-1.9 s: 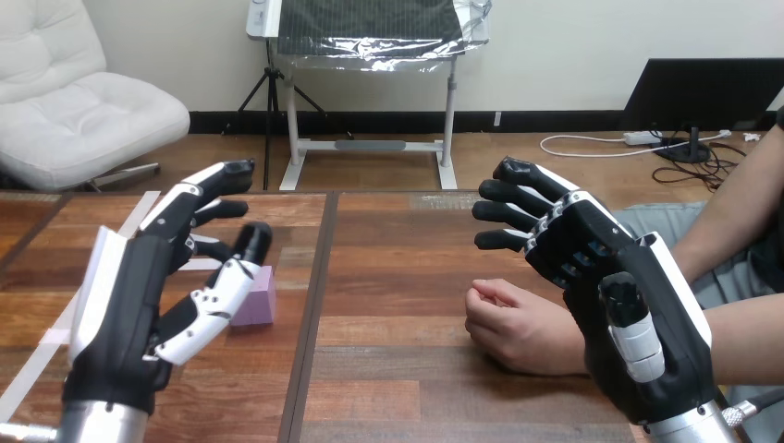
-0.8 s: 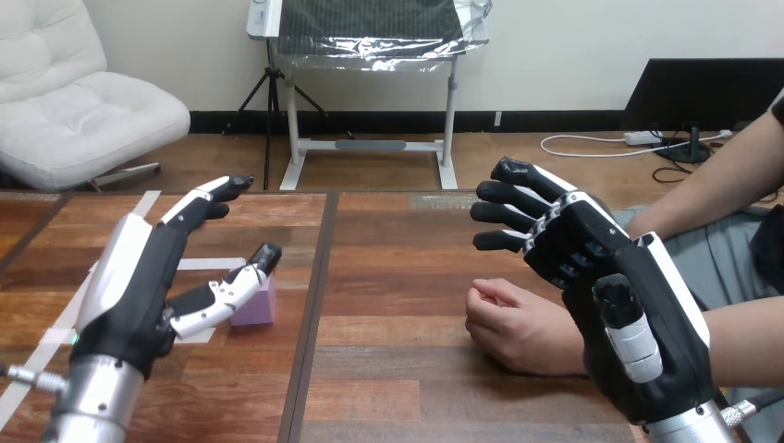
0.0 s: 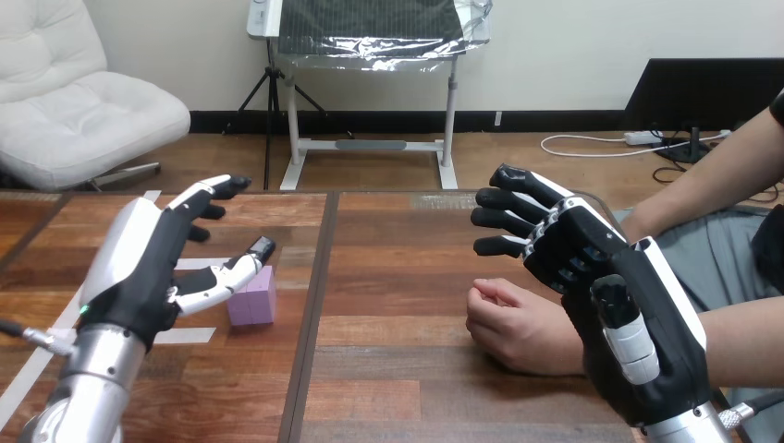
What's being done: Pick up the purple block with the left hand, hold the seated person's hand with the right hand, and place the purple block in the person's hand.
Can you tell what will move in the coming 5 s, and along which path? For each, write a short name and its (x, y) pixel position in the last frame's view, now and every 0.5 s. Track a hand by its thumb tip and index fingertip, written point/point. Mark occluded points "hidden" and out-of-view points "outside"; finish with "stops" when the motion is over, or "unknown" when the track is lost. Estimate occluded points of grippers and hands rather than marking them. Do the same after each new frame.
left robot hand: (270, 241)/(249, 181) (278, 259)/(258, 200) (284, 275)/(263, 218) (286, 284)/(262, 228) (287, 284)/(262, 228) (285, 286)/(260, 227) (280, 296)/(256, 235) (277, 305)/(254, 244) (276, 313)/(254, 252) (277, 313)/(255, 252) (283, 318)/(261, 258)

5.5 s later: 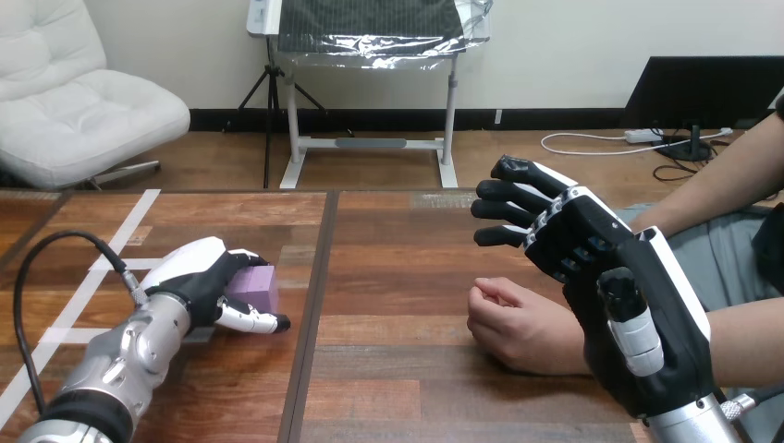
purple block: (252, 295) (255, 296) (256, 301) (257, 305) (258, 309) (260, 311) (261, 309) (261, 307) (266, 301) (279, 281) (289, 265)
left robot hand: (289, 323)/(267, 264) (293, 319)/(271, 264) (290, 324)/(274, 267) (288, 328)/(278, 270) (287, 332)/(280, 274) (293, 334)/(277, 280) (295, 331)/(278, 280) (295, 329)/(279, 277) (299, 323)/(283, 269) (314, 304)/(293, 250) (326, 287)/(307, 237)
right robot hand: (615, 272)/(497, 163) (615, 272)/(497, 163) (616, 271)/(498, 162) (617, 270)/(499, 161) (617, 269)/(500, 160) (617, 269)/(500, 160) (617, 269)/(500, 160) (617, 269)/(500, 160) (610, 270)/(499, 163) (587, 276)/(494, 175) (569, 281)/(493, 185)

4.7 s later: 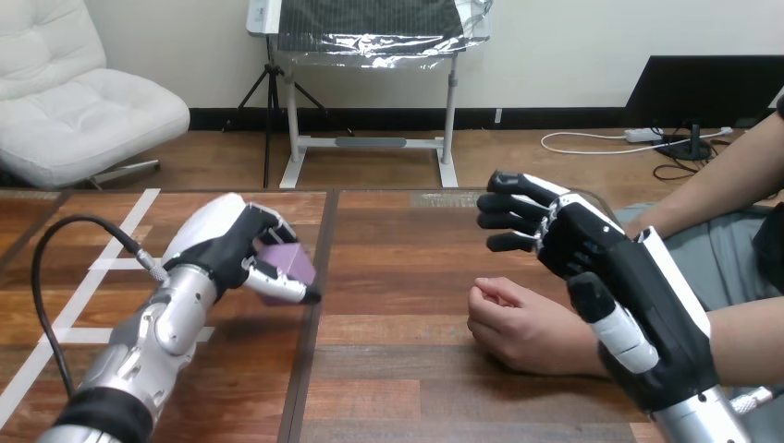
purple block: (284, 273) (293, 259) (290, 262) (276, 265) (262, 268) (244, 248) (224, 207) (229, 213) (232, 219) (230, 224) (228, 227)
left robot hand: (320, 296)/(298, 242) (331, 281)/(314, 234) (331, 285)/(311, 235) (321, 287)/(295, 236) (311, 289)/(278, 237) (300, 266)/(256, 214) (288, 226)/(233, 166) (292, 232)/(235, 171) (295, 237)/(238, 176) (292, 242)/(237, 182) (291, 243)/(234, 184)
right robot hand: (578, 278)/(492, 180) (564, 283)/(494, 188) (548, 294)/(497, 207) (538, 307)/(505, 220) (528, 319)/(512, 234) (537, 314)/(526, 229) (548, 295)/(541, 203) (557, 302)/(553, 212) (566, 311)/(564, 222) (569, 332)/(568, 238) (568, 352)/(562, 251)

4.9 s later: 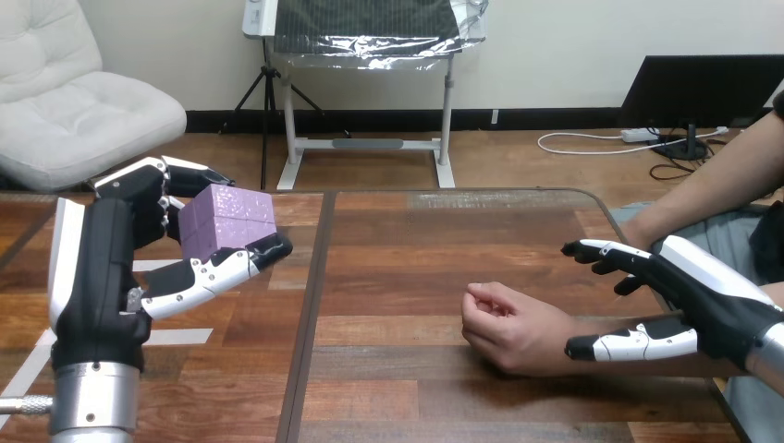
purple block: (228, 226) (230, 228) (231, 228) (232, 228) (231, 228) (229, 230) (226, 231) (217, 229) (209, 228) (204, 228) (195, 226)
left robot hand: (290, 242)/(234, 184) (293, 246)/(236, 186) (293, 247)/(237, 186) (294, 247)/(238, 186) (293, 247)/(237, 187) (290, 247)/(235, 189) (287, 248)/(232, 189) (279, 245)/(221, 188) (271, 244)/(212, 186) (267, 242)/(207, 185) (258, 240)/(197, 184)
right robot hand: (567, 349)/(562, 248) (572, 365)/(562, 261) (578, 378)/(559, 270) (583, 389)/(557, 278) (590, 392)/(559, 280) (596, 392)/(562, 283) (599, 389)/(567, 287) (603, 390)/(573, 297) (605, 393)/(576, 305) (605, 399)/(578, 311) (605, 404)/(579, 313)

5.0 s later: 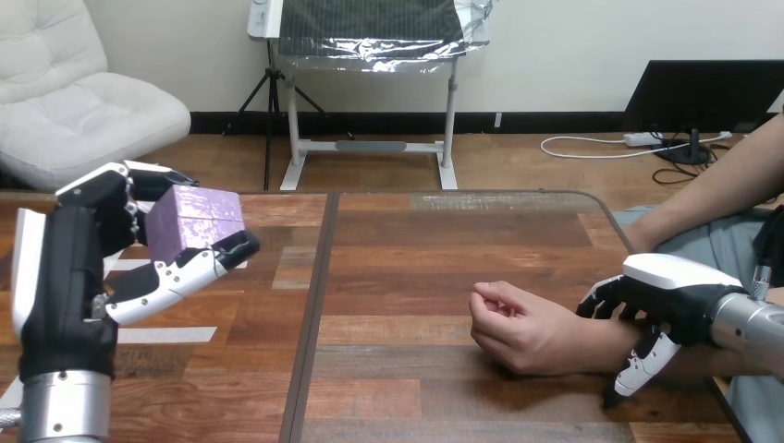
purple block: (195, 226) (191, 225) (191, 225) (191, 225) (192, 225) (196, 226) (200, 226) (213, 220) (236, 225) (254, 234) (271, 239)
left robot hand: (258, 240)/(197, 184) (254, 239)/(192, 182) (254, 239)/(192, 182) (254, 239)/(192, 182) (254, 239)/(193, 182) (258, 239)/(197, 183) (261, 239)/(201, 184) (272, 234)/(216, 179) (292, 237)/(240, 188) (305, 242)/(260, 198) (318, 244)/(277, 203)
right robot hand: (605, 404)/(579, 313) (609, 406)/(581, 316) (611, 406)/(584, 318) (611, 406)/(591, 321) (610, 403)/(594, 322) (609, 399)/(594, 320) (608, 394)/(594, 318) (605, 379)/(597, 312) (599, 359)/(593, 291) (589, 334)/(585, 265) (582, 318)/(580, 249)
person's hand: (475, 286)/(475, 296) (475, 286)/(475, 296) (475, 286)/(475, 296) (475, 286)/(475, 296) (475, 285)/(475, 295) (475, 284)/(473, 294) (475, 284)/(472, 292) (478, 279)/(448, 299) (475, 258)/(429, 301) (468, 228)/(417, 277) (463, 210)/(409, 264)

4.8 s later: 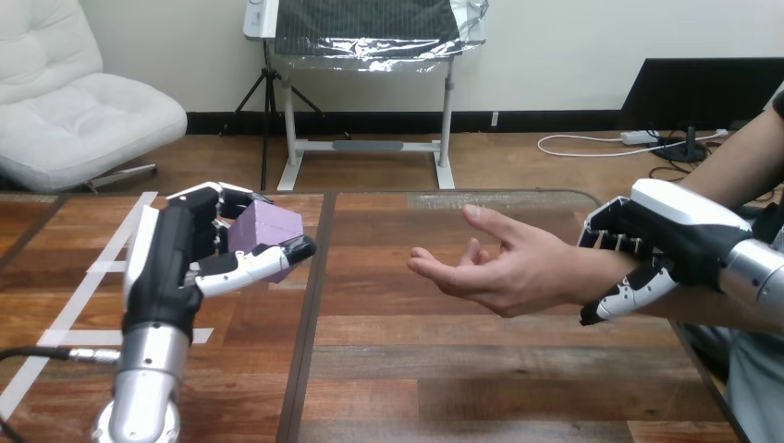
purple block: (265, 240) (281, 239) (298, 237) (305, 235) (325, 229) (358, 220) (391, 211) (405, 211) (412, 213) (418, 215) (424, 219)
left robot hand: (314, 245)/(272, 203) (326, 242)/(285, 203) (339, 239)/(301, 204) (347, 234)/(309, 203) (365, 228)/(328, 196) (400, 221)/(363, 187) (435, 215)/(398, 179) (449, 216)/(410, 177) (457, 219)/(415, 178) (463, 221)/(421, 180) (469, 225)/(428, 181)
right robot hand: (583, 319)/(581, 250) (581, 317)/(578, 247) (579, 321)/(575, 251) (573, 322)/(570, 253) (560, 319)/(556, 253) (548, 318)/(544, 252) (535, 316)/(532, 250) (531, 314)/(527, 248) (530, 314)/(526, 248) (530, 317)/(528, 252) (534, 322)/(530, 256)
person's hand: (464, 209)/(410, 262) (461, 210)/(407, 267) (454, 218)/(403, 275) (448, 217)/(397, 280) (436, 213)/(381, 279) (434, 197)/(373, 264) (432, 182)/(365, 249) (425, 182)/(374, 246) (423, 186)/(384, 247) (429, 188)/(390, 250) (436, 191)/(397, 255)

